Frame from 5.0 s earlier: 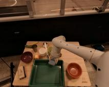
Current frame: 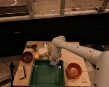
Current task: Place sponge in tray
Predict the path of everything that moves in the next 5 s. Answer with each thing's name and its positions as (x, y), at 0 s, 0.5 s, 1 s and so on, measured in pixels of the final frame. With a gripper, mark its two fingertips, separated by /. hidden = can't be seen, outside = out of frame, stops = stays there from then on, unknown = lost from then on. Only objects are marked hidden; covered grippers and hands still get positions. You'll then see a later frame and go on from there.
blue sponge: (53, 62) (54, 63) (54, 63) (54, 63) (54, 64) (54, 64) (54, 64) (54, 65) (54, 65) stops
robot's right gripper: (56, 64)/(51, 63) (57, 64)/(51, 62) (57, 65)/(51, 63) (57, 64)/(51, 62) (57, 64)/(51, 63) (58, 65)/(51, 62) (58, 65)/(51, 62) (58, 65)/(51, 62) (58, 65)/(50, 62) (59, 65)/(50, 62) (59, 65)/(49, 61)

